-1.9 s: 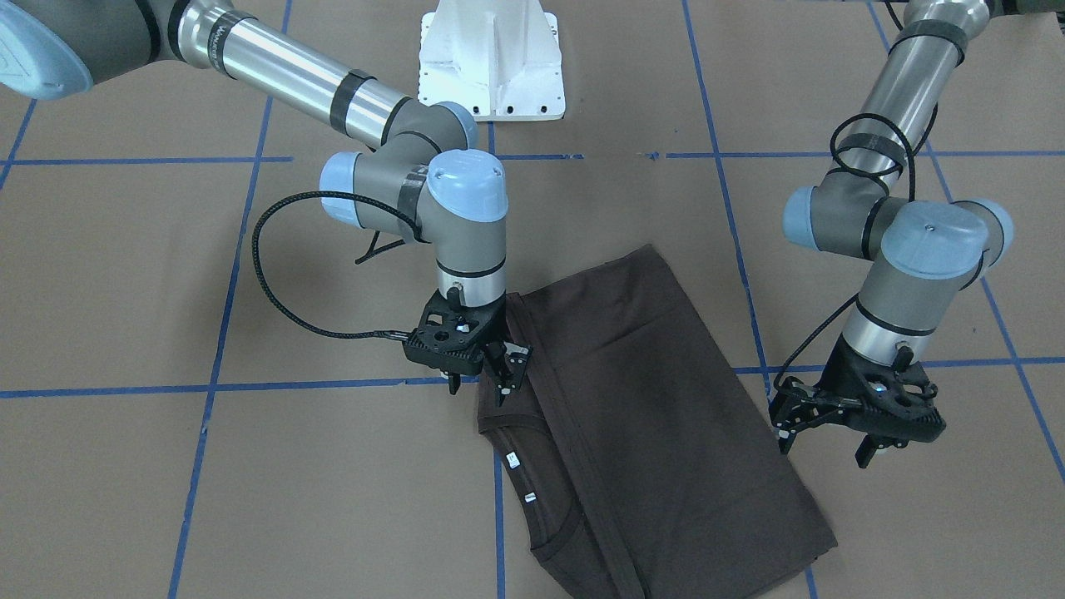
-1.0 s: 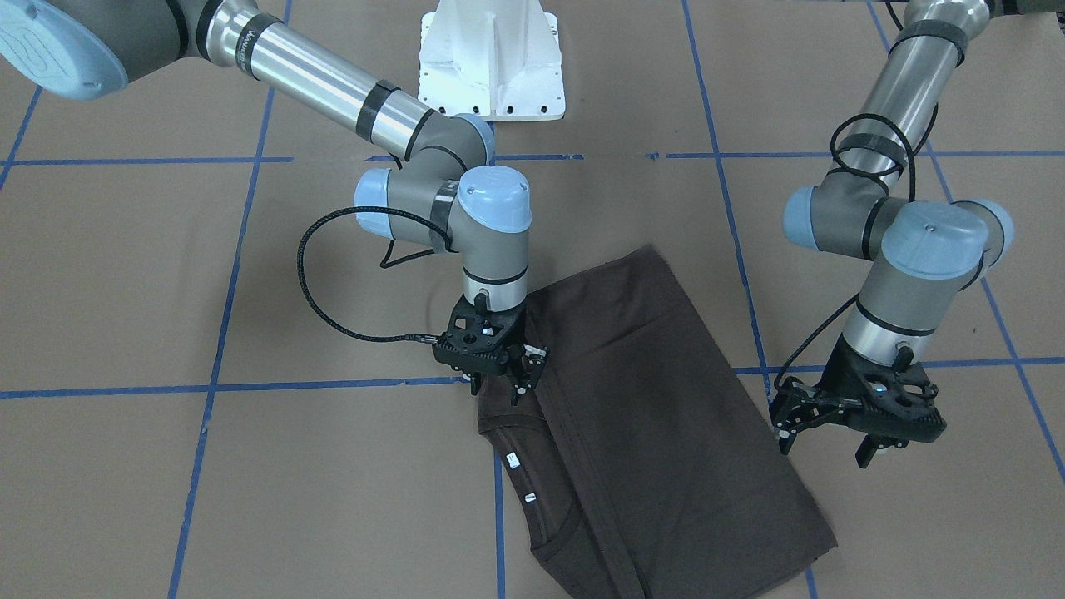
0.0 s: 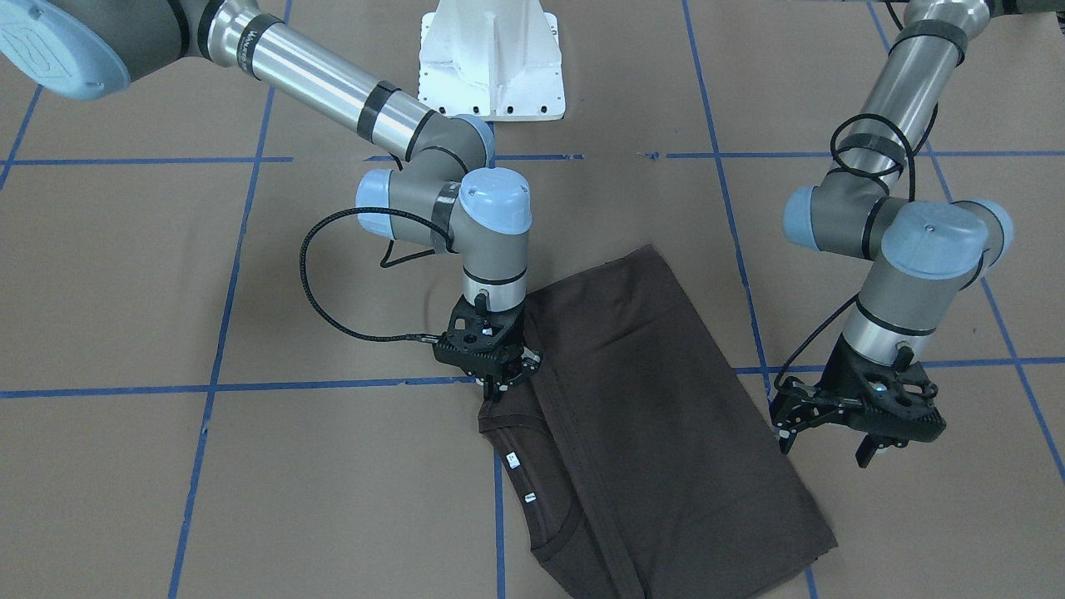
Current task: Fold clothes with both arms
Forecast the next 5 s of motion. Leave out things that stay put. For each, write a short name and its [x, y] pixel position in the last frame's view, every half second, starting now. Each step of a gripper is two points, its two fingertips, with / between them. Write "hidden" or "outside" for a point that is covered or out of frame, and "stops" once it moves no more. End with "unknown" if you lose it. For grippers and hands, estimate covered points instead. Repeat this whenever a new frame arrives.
dark brown T-shirt: [649, 436] [599, 402] [549, 369] [513, 344] [491, 326] [476, 314] stops
robot's right gripper: [501, 399]/[486, 396] [496, 391]/[495, 390] [453, 300]/[452, 300] [382, 233]/[381, 233] [373, 224]/[362, 224] [413, 196]/[361, 203] [439, 168]/[394, 177] [433, 171]/[407, 176] [420, 176]/[420, 176] [413, 179]/[413, 179] [384, 171]/[384, 171]

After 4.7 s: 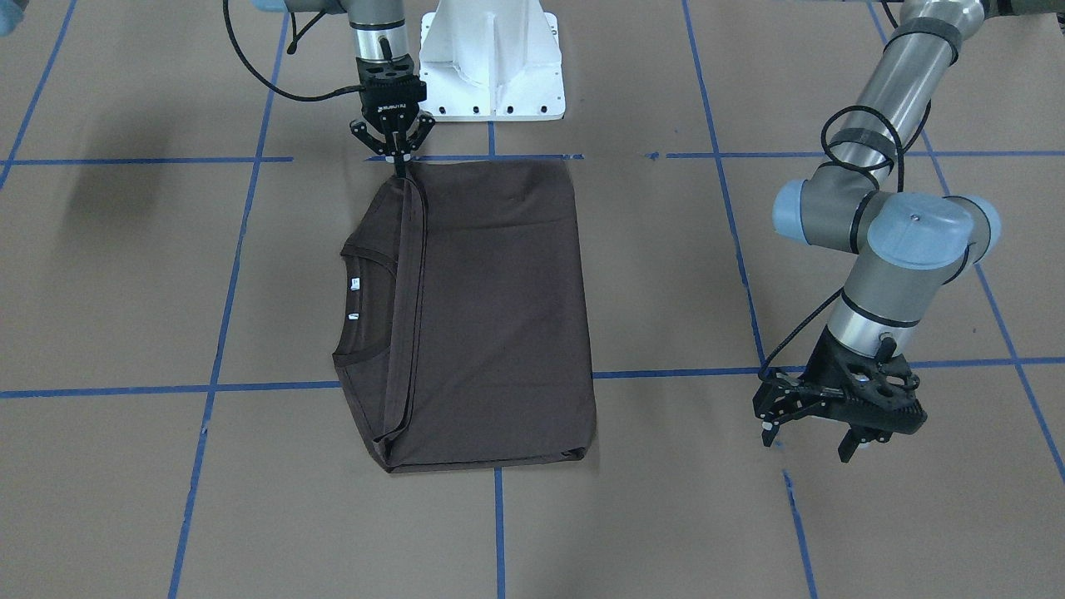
robot's left gripper: [838, 457]/[767, 442] [836, 456]/[766, 441] [826, 450]/[757, 436] [745, 369]/[685, 354] [644, 230]/[596, 217] [583, 182]/[561, 182] [567, 167]/[545, 167] [560, 161]/[539, 162] stops
robot's right gripper: [402, 177]/[401, 177] [382, 168]/[382, 168] [398, 158]/[375, 160] [416, 135]/[363, 147] [407, 137]/[356, 151] [400, 145]/[350, 158] stops

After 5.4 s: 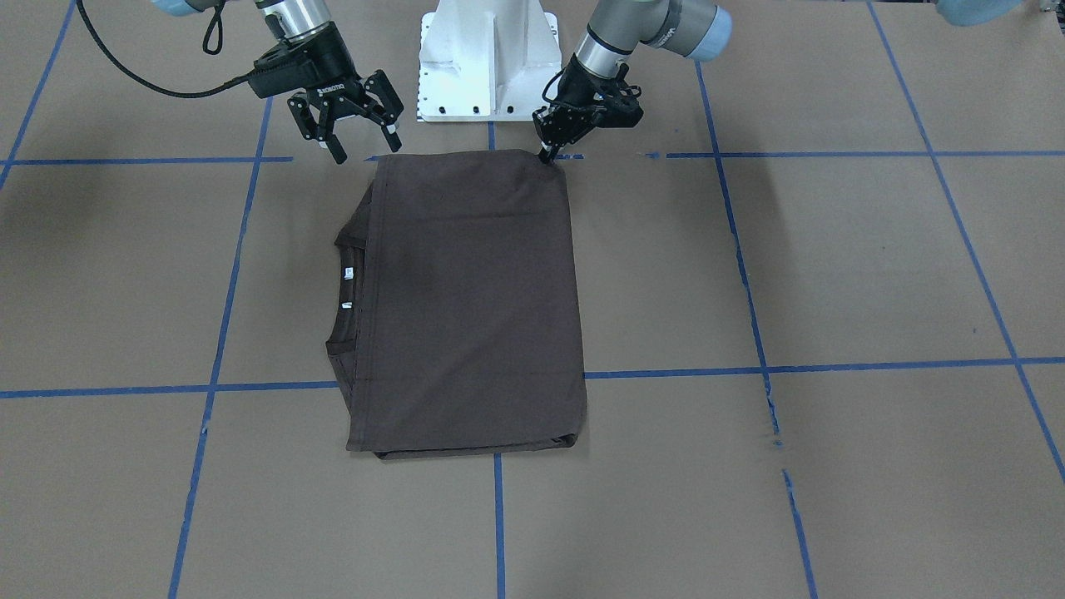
dark brown T-shirt: [464, 304] [464, 304] [464, 304] [464, 304] [464, 304] [464, 304] [464, 304] [464, 304] [468, 294] [472, 281] [476, 255]
robot's left gripper: [544, 163]/[543, 163] [541, 161]/[540, 161] [537, 159]/[537, 159] [537, 158]/[536, 158] [537, 158]/[536, 158] [536, 158]/[535, 158] [535, 157]/[534, 157] [535, 157]/[534, 157] [535, 157]/[534, 157] [532, 143]/[532, 143] [544, 70]/[543, 70]
robot's right gripper: [396, 152]/[347, 163] [407, 177]/[362, 171] [404, 195]/[361, 182] [405, 197]/[364, 184] [405, 197]/[367, 185] [405, 195]/[368, 184] [405, 193]/[369, 182] [403, 193]/[372, 183] [393, 192]/[386, 189] [394, 186]/[392, 185] [390, 137]/[388, 136]

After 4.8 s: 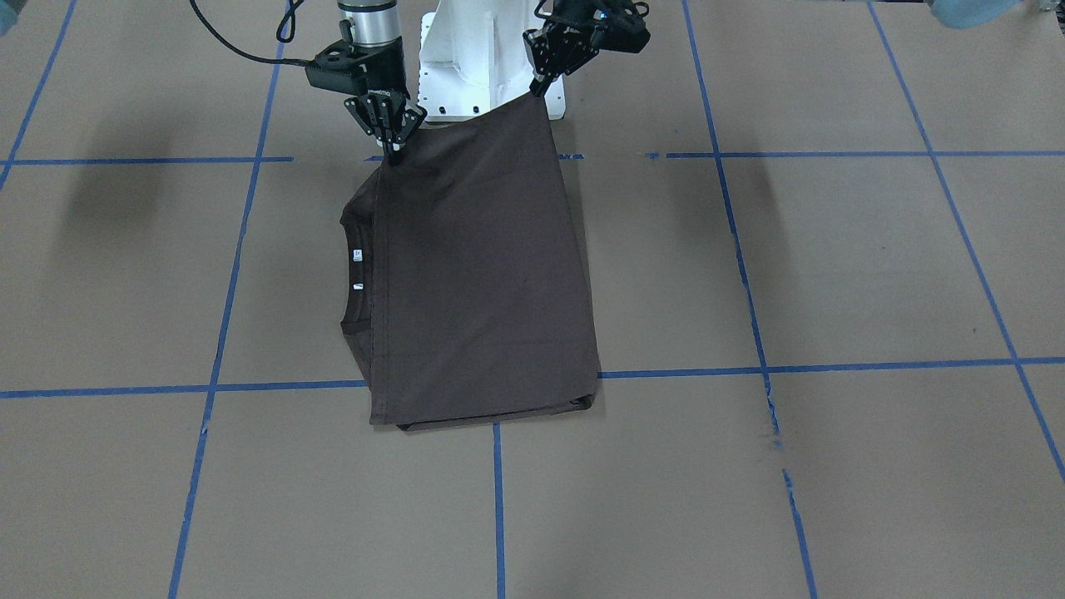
dark brown T-shirt: [474, 273] [479, 219] [484, 245] [489, 280] [488, 289] [486, 296] stops
robot's left gripper: [535, 99]/[534, 99] [555, 48]/[554, 48] [557, 122]/[556, 122] [575, 190]/[574, 190] [597, 273]/[596, 273] [607, 317]/[606, 317] [629, 317]/[597, 317] [658, 314]/[599, 308] [659, 314]/[600, 308] stops
robot's right gripper: [396, 164]/[394, 163] [384, 112]/[382, 112] [397, 168]/[395, 167] [412, 255]/[410, 254] [419, 309]/[417, 308] [416, 317]/[414, 316] [436, 315]/[409, 309] [485, 274]/[428, 268] [491, 278]/[435, 274] [476, 306]/[419, 301] [446, 374]/[385, 364]

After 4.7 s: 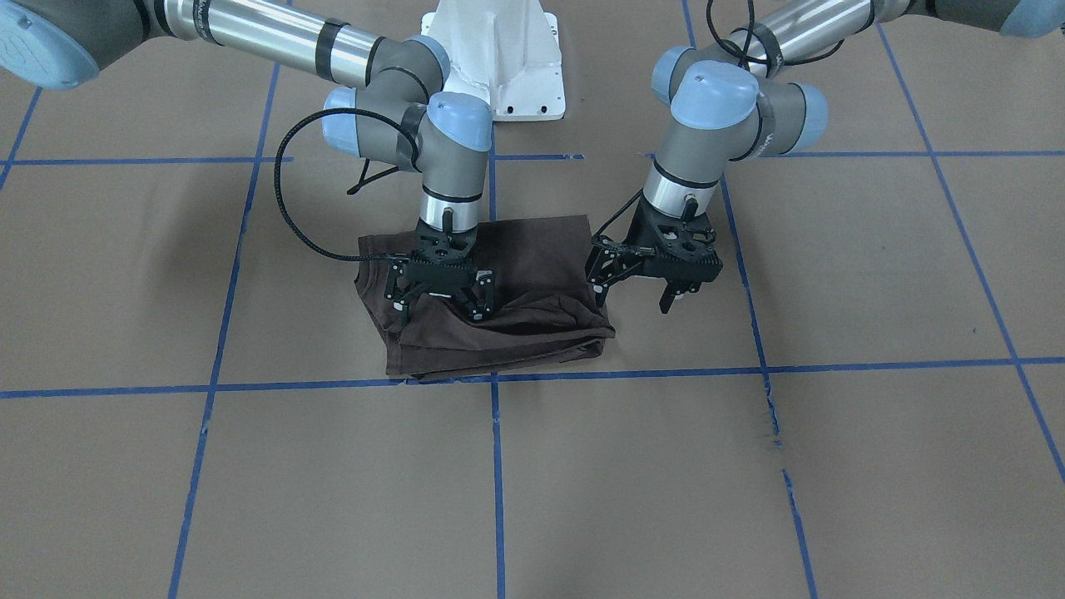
dark brown T-shirt: [486, 296] [486, 298] [486, 299] [486, 299] [486, 299] [486, 299] [486, 299] [486, 300] [486, 301] [488, 303] [502, 311]
robot's left gripper: [660, 311]/[601, 305] [662, 305]/[604, 299] [638, 295]/[581, 291] [592, 295]/[542, 298] [605, 315]/[555, 319] [664, 365]/[612, 373] [666, 381]/[613, 385] [612, 339]/[568, 339] [608, 331]/[571, 331] [616, 331]/[580, 332] [609, 339]/[599, 340]
robot's right gripper: [467, 329]/[408, 322] [431, 412]/[367, 400] [420, 451]/[352, 439] [414, 439]/[346, 430] [411, 439]/[343, 429] [407, 439]/[339, 429] stops

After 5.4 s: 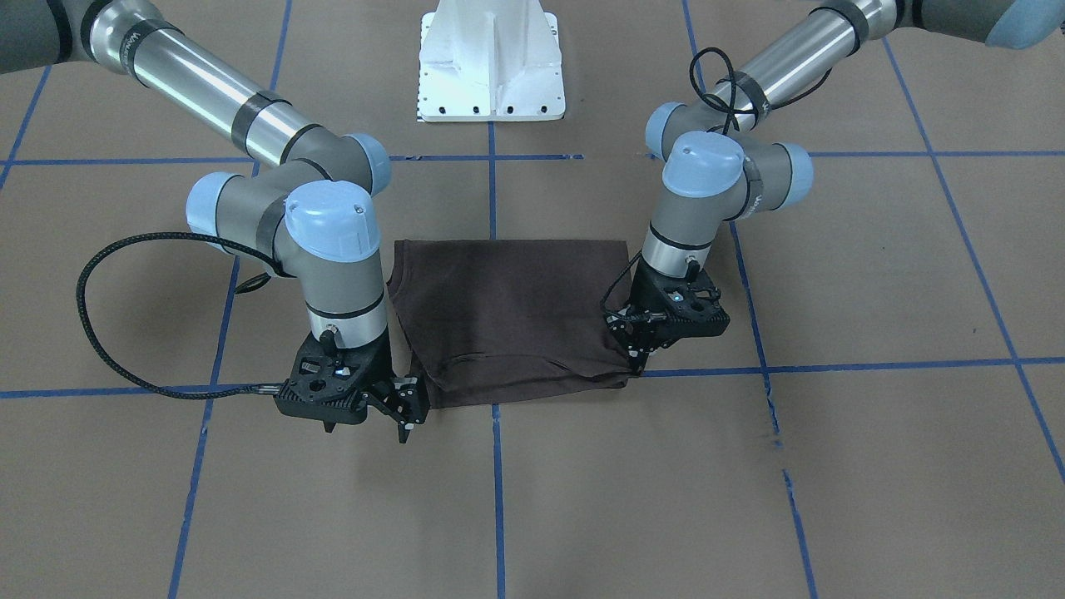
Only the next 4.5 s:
robot's left gripper: [634, 365]/[633, 365] [652, 377]/[639, 377] [701, 362]/[644, 355] [810, 301]/[739, 286] [1022, 254]/[938, 236] outside outside outside outside outside
robot's right gripper: [402, 437]/[335, 428] [400, 434]/[333, 426] [308, 410]/[234, 410] [84, 343]/outside outside outside outside stops

